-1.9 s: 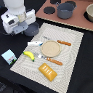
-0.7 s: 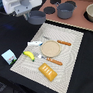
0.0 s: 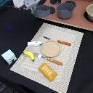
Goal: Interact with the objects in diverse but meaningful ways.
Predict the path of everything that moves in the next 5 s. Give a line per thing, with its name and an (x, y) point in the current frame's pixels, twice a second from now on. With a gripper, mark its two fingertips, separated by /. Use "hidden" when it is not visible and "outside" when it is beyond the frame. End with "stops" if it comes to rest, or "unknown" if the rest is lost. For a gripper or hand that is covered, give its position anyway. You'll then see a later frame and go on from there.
gray saucepan with long handle: (41, 11) (44, 5) (46, 3) (47, 3) (48, 3) (49, 5) (49, 7) (49, 8) stops
gripper: (34, 11)/(34, 11) (38, 5)/(38, 5) (40, 3)/(40, 3) (42, 3)/(42, 3) (44, 4)/(44, 3) (44, 6)/(45, 6) (46, 7)/(46, 7) (46, 9)/(46, 8) (46, 9)/(47, 7) (45, 5)/(50, 0) (44, 7)/(49, 1)

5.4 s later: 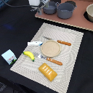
gripper: (41, 11)/(47, 5) (36, 19)/(42, 13) (30, 28)/(38, 20) (29, 36)/(35, 27) (31, 42)/(35, 33) (33, 43)/(37, 34) (33, 45)/(37, 36) (34, 47)/(37, 38) (34, 47)/(36, 41) (34, 45)/(36, 42) (34, 45)/(35, 42)

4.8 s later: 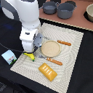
white and blue toy fish: (34, 45) (34, 39) (39, 27) (44, 14) (49, 2) hidden hidden hidden (51, 9) stops
gripper: (34, 45)/(36, 42) (34, 40)/(36, 37) (37, 25)/(38, 22) (44, 7)/(45, 5) (50, 1)/outside outside outside (50, 1)/outside (51, 2)/outside outside (48, 2)/outside

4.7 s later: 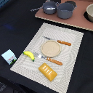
yellow toy banana: (30, 55) (30, 55) (30, 55) (30, 55) (30, 55) (30, 55) (30, 55) (30, 55) (30, 57) (26, 61) (28, 58)
gripper: outside (46, 5)/outside (41, 14)/(40, 7) (33, 26)/(33, 17) (26, 40)/(28, 30) (24, 50)/(27, 39) (23, 56)/(27, 44) (24, 58)/(28, 47) (25, 58)/(27, 52) (23, 59)/(24, 57) (20, 64)/(22, 61)

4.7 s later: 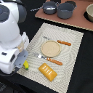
yellow toy banana: (23, 62) (32, 55) (40, 47) (48, 42) (54, 39) (59, 36) (61, 33) (62, 30) (59, 31) (57, 32) (57, 32)
gripper: (20, 61)/(22, 59) (24, 61)/(26, 58) (35, 47)/(36, 45) (44, 40)/(45, 38) (50, 39)/(50, 36) (54, 35)/(54, 33) (57, 31)/(57, 29) (59, 28)/(59, 26) (56, 28)/(57, 27) (56, 29)/(57, 25) (52, 24)/(56, 16)

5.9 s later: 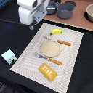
gripper: (33, 26)/(40, 18) (22, 30)/(32, 23) (10, 37)/(23, 29) outside/(12, 39) outside/(9, 49) outside/(13, 49) outside/(14, 50) (1, 59)/(15, 52) (5, 59)/(14, 54) (5, 59)/(14, 54) (3, 57)/(13, 52)

